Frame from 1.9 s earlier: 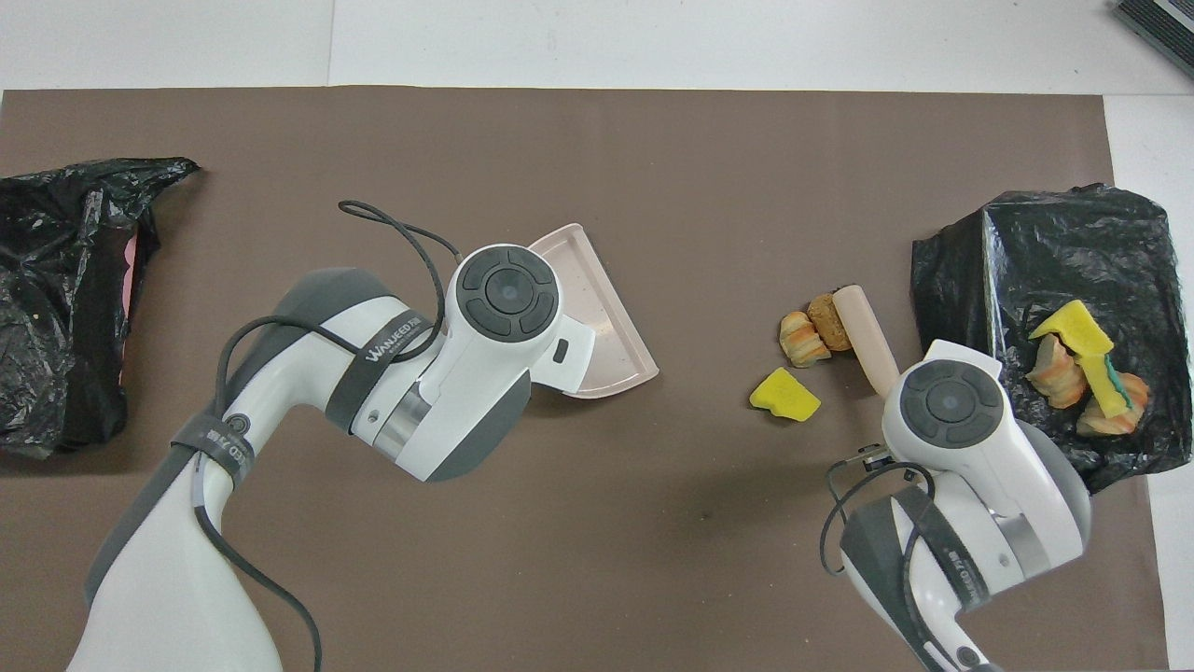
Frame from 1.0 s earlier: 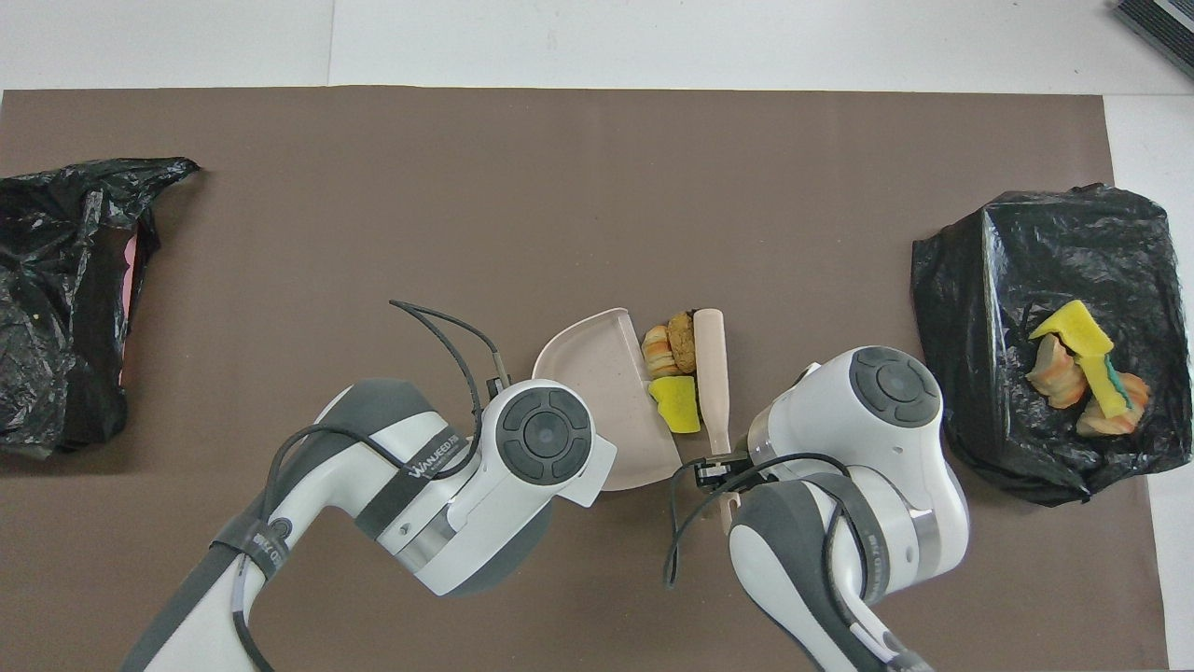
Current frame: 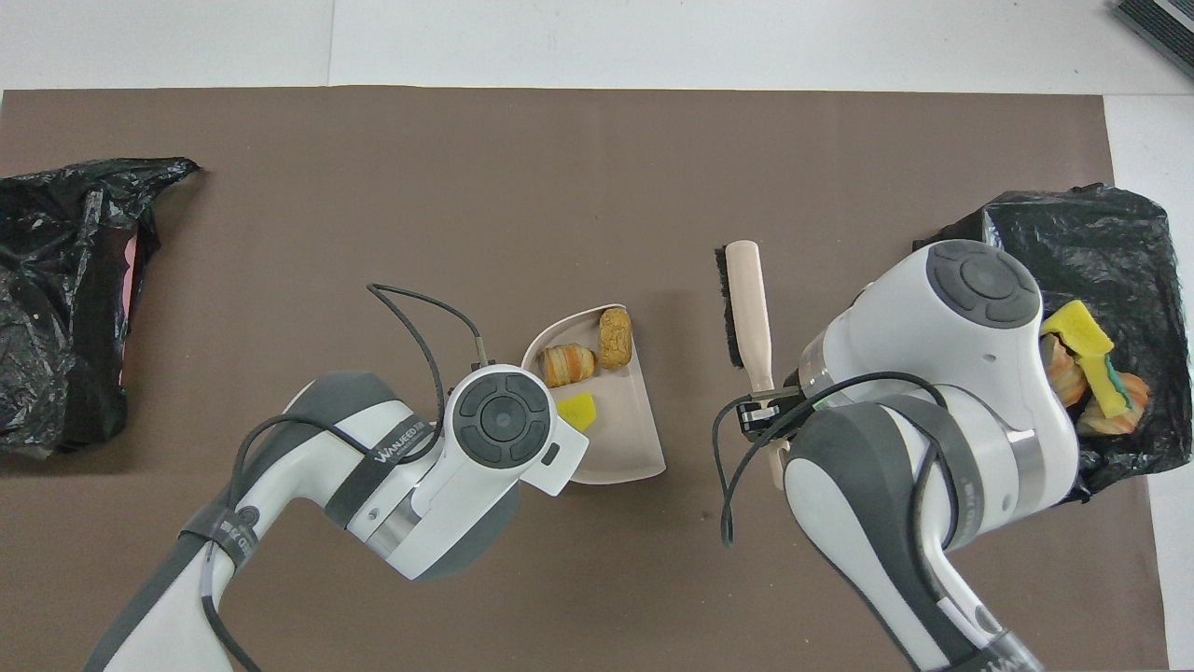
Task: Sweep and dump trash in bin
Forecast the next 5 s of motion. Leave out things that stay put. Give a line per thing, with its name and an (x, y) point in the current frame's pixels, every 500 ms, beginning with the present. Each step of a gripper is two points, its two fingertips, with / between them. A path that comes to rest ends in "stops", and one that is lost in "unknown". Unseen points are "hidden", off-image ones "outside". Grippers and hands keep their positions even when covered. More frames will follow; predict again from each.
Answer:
beige dustpan: (573, 398) (541, 385) (466, 358) (341, 328) (159, 283) (28, 269) hidden hidden hidden hidden (0, 280)
beige hand brush: (754, 360) (740, 392) (695, 469) (649, 506) (636, 515) stops
striped croissant piece: (569, 364) (539, 352) (465, 326) (346, 293) (166, 247) hidden hidden hidden hidden hidden hidden
golden brown nugget: (614, 338) (585, 327) (514, 299) (397, 266) (216, 213) (48, 199) hidden hidden (13, 295) (8, 300) hidden
yellow sponge piece: (573, 413) (541, 400) (465, 380) (343, 352) (167, 313) hidden hidden hidden hidden hidden hidden
robot's left gripper: (496, 431)/(491, 408) (466, 417)/(463, 393) (393, 389)/(388, 366) (260, 357)/(256, 332) (65, 326)/(58, 299) outside outside outside outside outside outside
robot's right gripper: (778, 435)/(758, 437) (764, 453)/(743, 454) (708, 550)/(686, 550) (654, 587)/(633, 587) (644, 582)/(623, 582) (664, 555)/(593, 555) (738, 484)/(659, 477) (872, 388)/(786, 374) (1030, 346)/(934, 333) (1143, 343)/(1033, 326) (1180, 350)/(1070, 332)

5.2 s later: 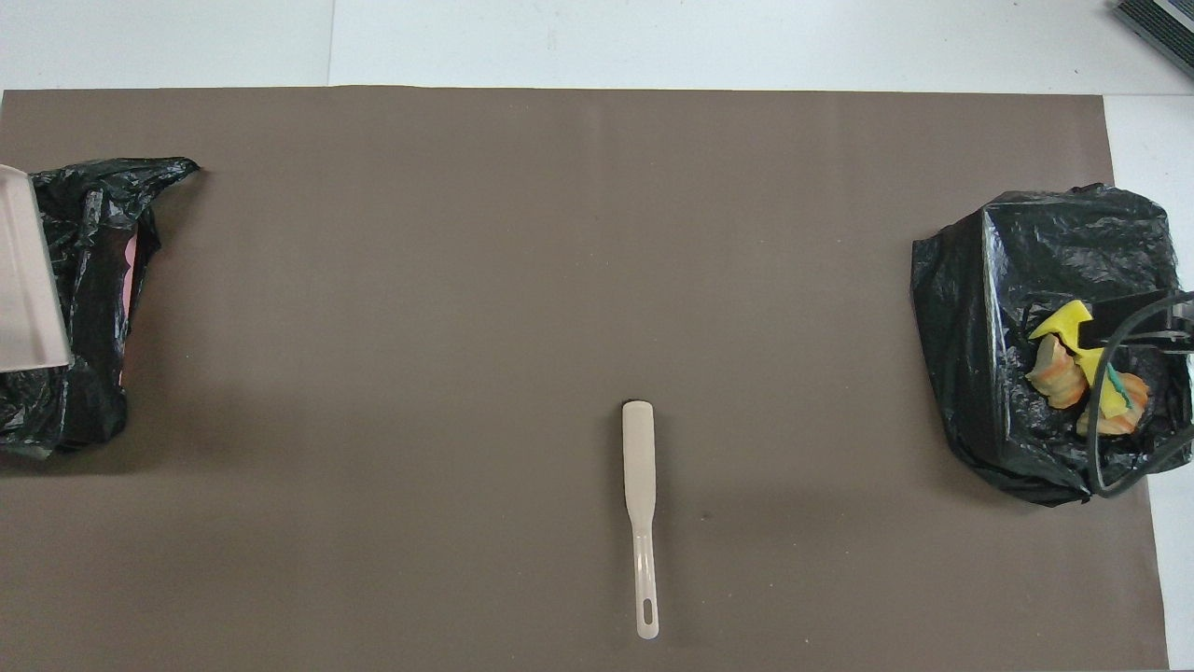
beige dustpan: (0, 280) (148, 255) (342, 245) (483, 244) (569, 244) (615, 250) stops
robot's left gripper: outside (54, 325)/(37, 302) (295, 315)/(270, 303) (494, 322)/(469, 320) (583, 309)/(559, 309) (630, 313)/(607, 313) (621, 308)/(598, 308) (631, 302)/(576, 303) (541, 268)/(466, 273) (371, 265)/(282, 266) (209, 343)/(97, 336)

